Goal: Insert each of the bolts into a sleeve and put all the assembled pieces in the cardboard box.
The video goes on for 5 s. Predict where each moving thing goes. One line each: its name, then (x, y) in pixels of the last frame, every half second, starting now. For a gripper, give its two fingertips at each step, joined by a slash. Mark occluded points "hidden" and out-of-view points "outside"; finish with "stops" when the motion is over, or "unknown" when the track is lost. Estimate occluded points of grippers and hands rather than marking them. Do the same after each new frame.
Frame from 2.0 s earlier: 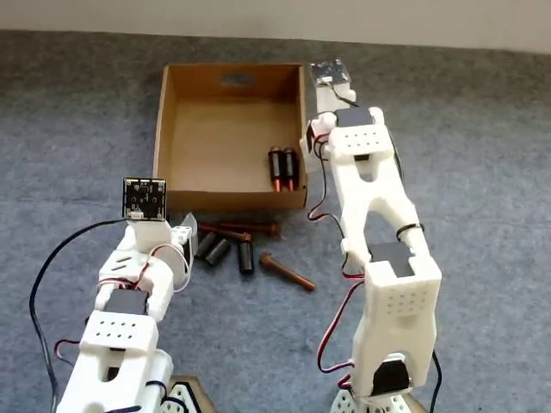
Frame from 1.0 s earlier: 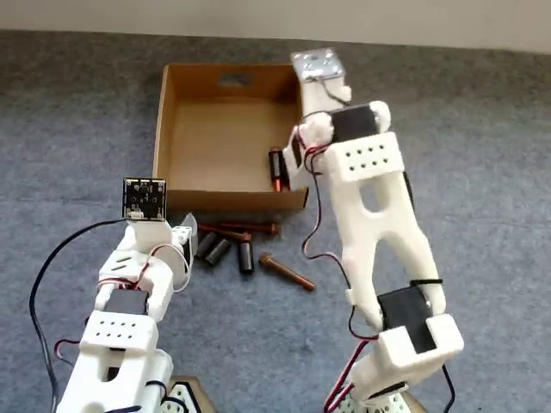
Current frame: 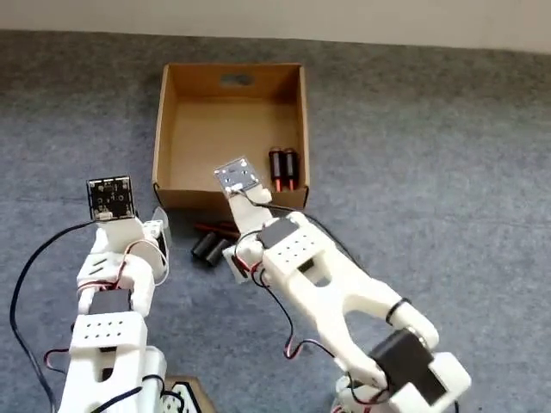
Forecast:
black cylindrical sleeve: hidden hidden hidden hidden hidden hidden hidden (365, 246) (359, 239) (385, 243) (393, 245)
left gripper: (133, 211)/(159, 207) (132, 211)/(158, 207) (132, 211)/(158, 207) (132, 211)/(158, 207) (132, 211)/(158, 207) (132, 211)/(158, 207) (132, 211)/(158, 207) (136, 212)/(162, 210) (173, 216)/(198, 221) (212, 245)/(234, 252) (251, 263)/(271, 273)
right gripper: (244, 268)/(264, 258) (236, 260)/(254, 253) (240, 259)/(255, 253) (348, 262)/(363, 260) (356, 281)/(372, 278) (356, 281)/(371, 278) (361, 277)/(376, 274) (357, 248)/(375, 245) (350, 238)/(368, 238) (376, 241)/(394, 244) (384, 244)/(402, 247)

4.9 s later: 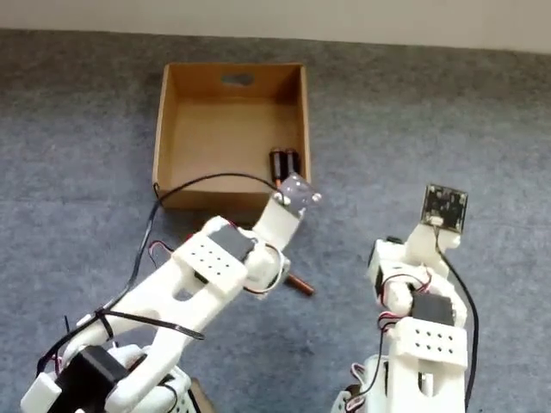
copper-brown bolt: (287, 273) (287, 273) (287, 273) (287, 273) (285, 274) (283, 275) (264, 287) (227, 285) (211, 289) (213, 295) hidden
left gripper: (250, 262)/(269, 274) (255, 265)/(278, 269) (260, 267)/(286, 263) (267, 268)/(303, 257) (272, 273)/(289, 264) (272, 275)/(282, 266) (258, 277)/(269, 276) (230, 269)/(241, 275) (220, 270)/(230, 279) (223, 275)/(235, 285) (221, 278)/(236, 292)

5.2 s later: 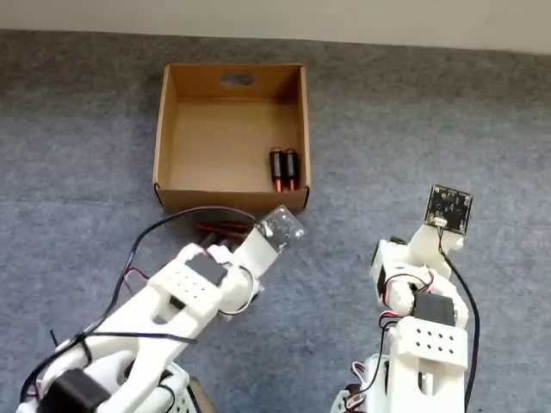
black cylindrical sleeve: (397, 246) (397, 246) (397, 246) (397, 246) (396, 248) (396, 248) (382, 235) (337, 205) (303, 187) (307, 187) (309, 187)
copper-brown bolt: hidden hidden hidden hidden hidden hidden hidden (192, 161) (215, 133) (234, 128) (272, 121)
left gripper: (220, 281)/(237, 296) (219, 280)/(237, 296) (220, 280)/(238, 295) (221, 279)/(239, 294) (230, 279)/(244, 291) (231, 277)/(242, 287) (197, 224)/(210, 231) (183, 159)/(201, 161) (204, 133)/(225, 131) (223, 128)/(246, 125) (261, 123)/(284, 120)
right gripper: (388, 244)/(406, 248) (388, 244)/(406, 248) (388, 244)/(406, 248) (388, 244)/(406, 248) (388, 246)/(406, 249) (387, 246)/(405, 250) (372, 232)/(392, 235) (325, 201)/(348, 200) (290, 185)/(314, 180) (292, 183)/(317, 179) (294, 183)/(320, 179)

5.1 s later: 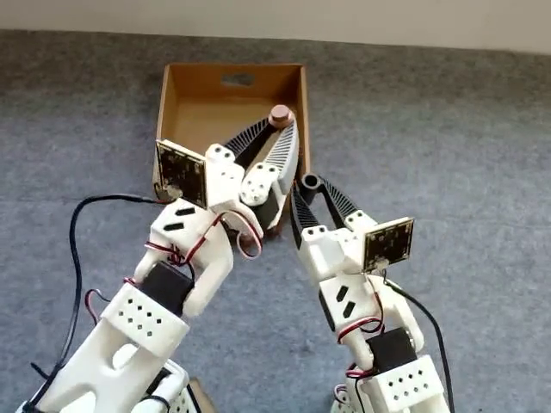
copper-brown bolt: (280, 120) (300, 132) (303, 133) (305, 134) (301, 135) (303, 139) (306, 154) (298, 164) (297, 173) (295, 181) (297, 187)
left gripper: (269, 121)/(292, 120) (290, 131)/(313, 131) (293, 131)/(315, 132) (295, 131)/(317, 132) (290, 133)/(313, 133) (293, 136)/(315, 137) (297, 151)/(318, 155) (289, 161)/(310, 166) (287, 168)/(308, 174) (286, 176)/(306, 183) (286, 182)/(307, 189)
right gripper: (294, 183)/(320, 179) (296, 188)/(319, 184) (296, 189)/(319, 185) (296, 189)/(319, 186) (295, 189)/(319, 185) (296, 189)/(320, 185) (294, 191)/(318, 187) (286, 196)/(310, 192) stops

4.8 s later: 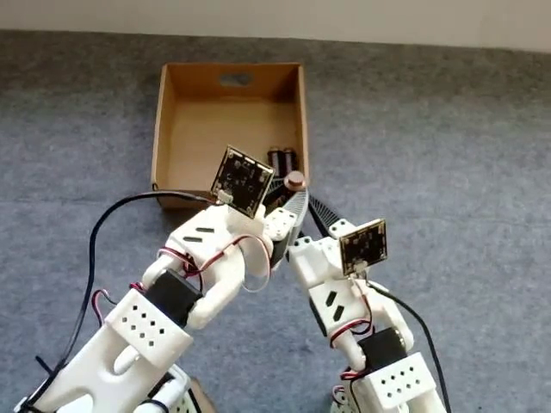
black cylindrical sleeve: hidden (294, 201) (296, 202) (296, 202) (284, 166) (272, 130) (256, 122) (254, 137) hidden hidden hidden
copper-brown bolt: (294, 186) (294, 189) (297, 197) (297, 197) (284, 162) (271, 126) (256, 121) (254, 138) (255, 152) hidden hidden
left gripper: (285, 181)/(305, 188) (280, 184)/(304, 194) (245, 193)/(269, 200) (160, 216)/(184, 219) (154, 219)/(179, 221) (147, 222)/(173, 223) stops
right gripper: (282, 200)/(306, 195) (282, 199)/(307, 194) (283, 199)/(308, 194) (283, 199)/(308, 194) (271, 164)/(296, 159) (260, 128)/(284, 124) (246, 122)/(266, 119) (247, 138)/(264, 135) (248, 153)/(265, 150) (250, 163)/(267, 160) (250, 167)/(269, 163)

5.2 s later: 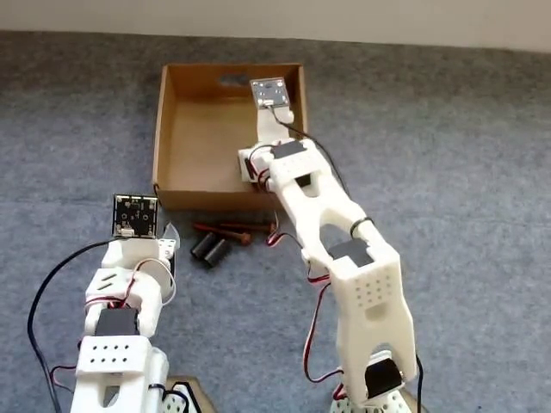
black cylindrical sleeve: (205, 246) (205, 246) (205, 246) (205, 246) (205, 246) (205, 246) (205, 246) (201, 244) (195, 240) stops
left gripper: (145, 223)/(170, 224) (145, 223)/(170, 224) (145, 223)/(170, 224) (145, 223)/(170, 224) (145, 223)/(170, 224) (119, 228)/(145, 225) (87, 234)/(110, 223) (77, 236)/(99, 222) stops
right gripper: (250, 168)/(269, 164) (251, 163)/(273, 159) (259, 143)/(283, 140) (262, 122)/(288, 119) (253, 143)/(282, 139) (228, 227)/(254, 217) (210, 262)/(233, 255) (204, 259)/(227, 256) (201, 250)/(224, 250) (218, 250)/(234, 250) (216, 243)/(232, 243)

